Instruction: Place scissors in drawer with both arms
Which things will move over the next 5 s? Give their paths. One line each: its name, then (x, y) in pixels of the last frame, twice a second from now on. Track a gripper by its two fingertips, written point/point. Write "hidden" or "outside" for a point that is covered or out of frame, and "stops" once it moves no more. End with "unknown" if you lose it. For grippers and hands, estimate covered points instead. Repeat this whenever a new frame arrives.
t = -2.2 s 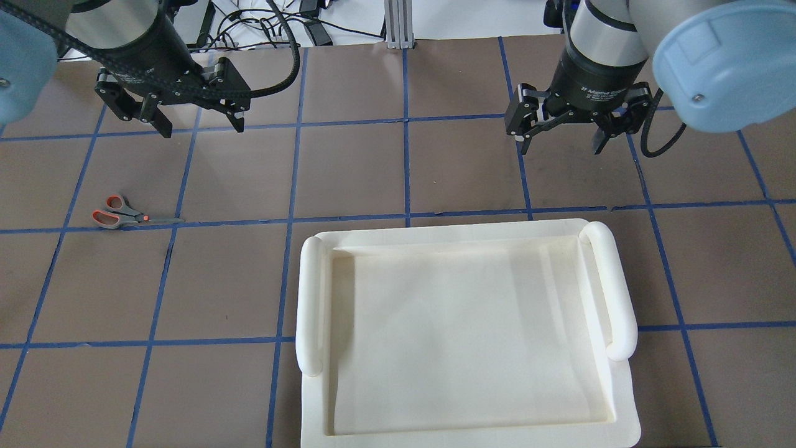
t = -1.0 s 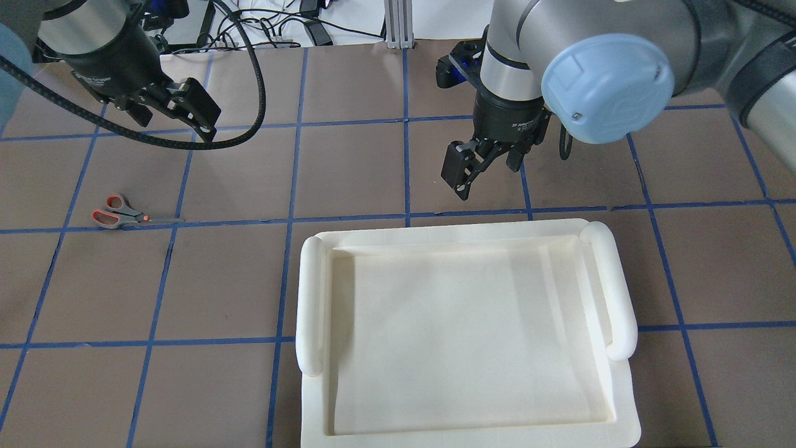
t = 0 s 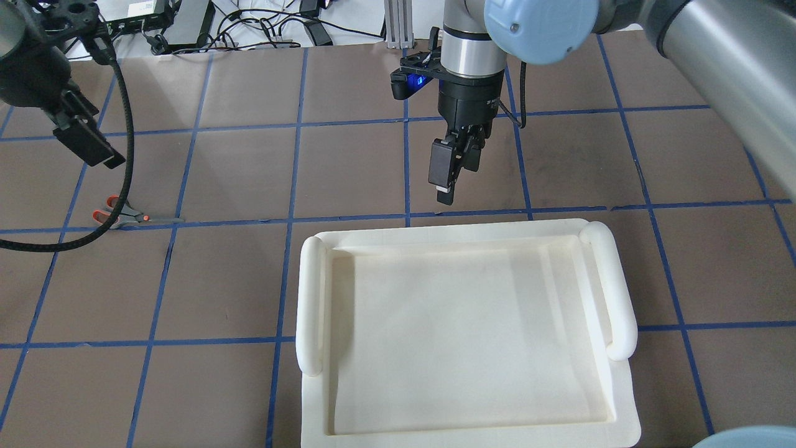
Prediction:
wooden drawer with white handle: hidden hidden hidden hidden hidden hidden hidden hidden hidden (438, 264) (436, 245)
robot's left gripper: (94, 118)/(120, 163) (53, 147)/(50, 197) (79, 151)/(59, 196) (112, 170)/(85, 208) (115, 173)/(90, 210) (121, 182)/(98, 218) (133, 200)/(111, 235) (136, 202)/(115, 236) (141, 206)/(123, 236) (142, 211)/(132, 229) (142, 213)/(133, 230)
robot's right gripper: (446, 201)/(471, 171) (442, 209)/(462, 176) (437, 224)/(437, 189) (435, 226)/(430, 194) (438, 236)/(433, 206) (442, 247)/(437, 218) (445, 254)/(440, 226) (444, 254)/(440, 231) (443, 242)/(439, 222) (435, 216)/(432, 198) (432, 194)/(429, 176)

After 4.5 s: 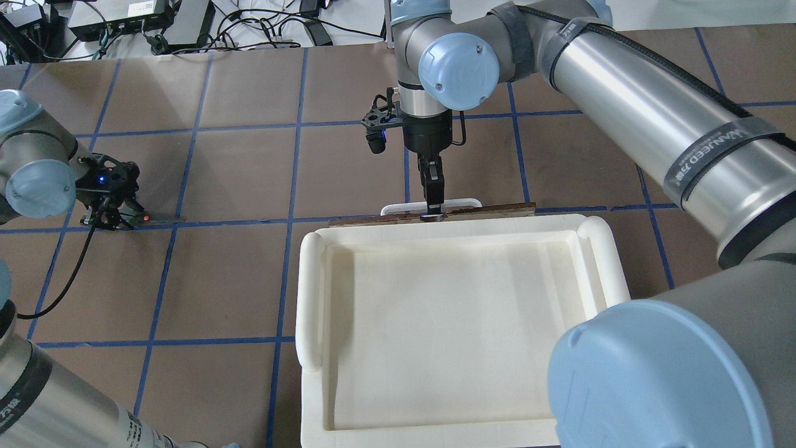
orange-handled scissors: (131, 215) (129, 214) (127, 213) (122, 201) (125, 170) (141, 162) (158, 156) (178, 152) (224, 152) (302, 154) (359, 168)
wooden drawer with white handle: (438, 264) (436, 244) (433, 224) (434, 214) (434, 210) stops
robot's left gripper: (142, 212)/(132, 229) (142, 213)/(133, 230) (139, 213)/(133, 224) (134, 200)/(127, 212) (138, 170)/(131, 183) (146, 150)/(139, 165) (168, 146)/(165, 162) (186, 150)/(183, 166) (235, 148)/(233, 164) (307, 148)/(305, 163) (380, 161)/(380, 177)
robot's right gripper: (435, 215)/(432, 197) (432, 193)/(429, 175) (429, 177)/(426, 158) (430, 168)/(426, 148) (429, 163)/(425, 143) (429, 159)/(425, 137) (449, 128)/(448, 90) (501, 121)/(523, 81) (550, 142)/(601, 116) (568, 147)/(638, 141) (543, 143)/(613, 149)

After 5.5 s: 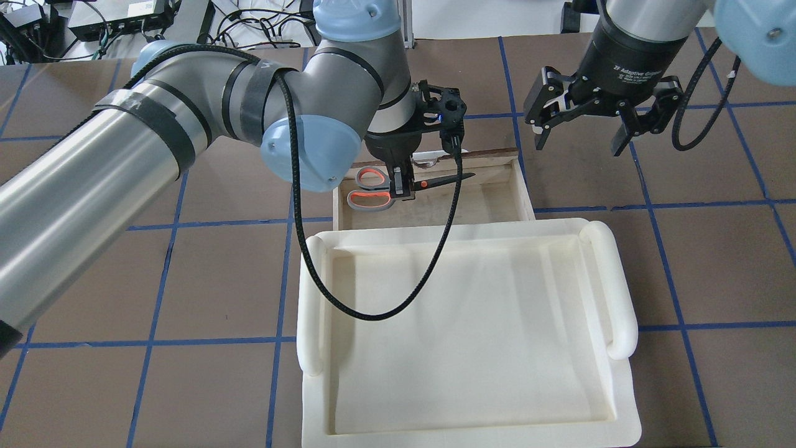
orange-handled scissors: (402, 187) (401, 206) (404, 219) (410, 224) stops
robot's left gripper: (409, 183)/(410, 198) (406, 205)/(408, 220) (408, 218)/(409, 232) (413, 220)/(415, 239) (410, 196)/(415, 235) (349, 128)/(359, 178) (239, 107)/(256, 159) (192, 109)/(218, 154) (177, 122)/(219, 150) (151, 140)/(208, 152) (181, 153)/(244, 151)

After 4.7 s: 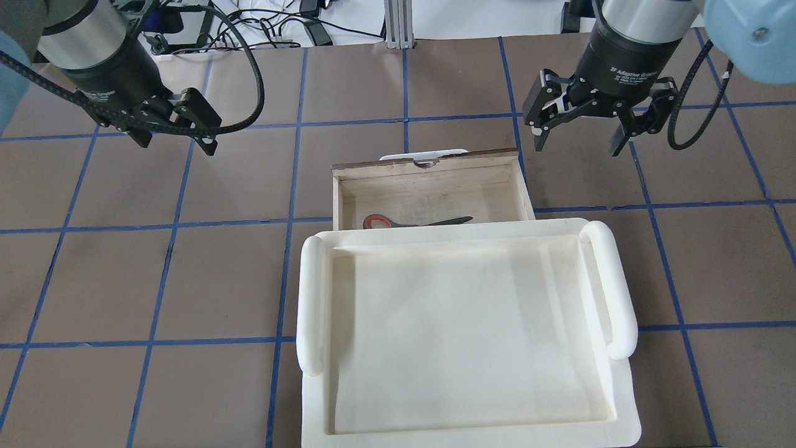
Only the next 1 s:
robot's left gripper: (154, 144)/(214, 151) (186, 156)/(248, 154) (183, 159)/(247, 156)

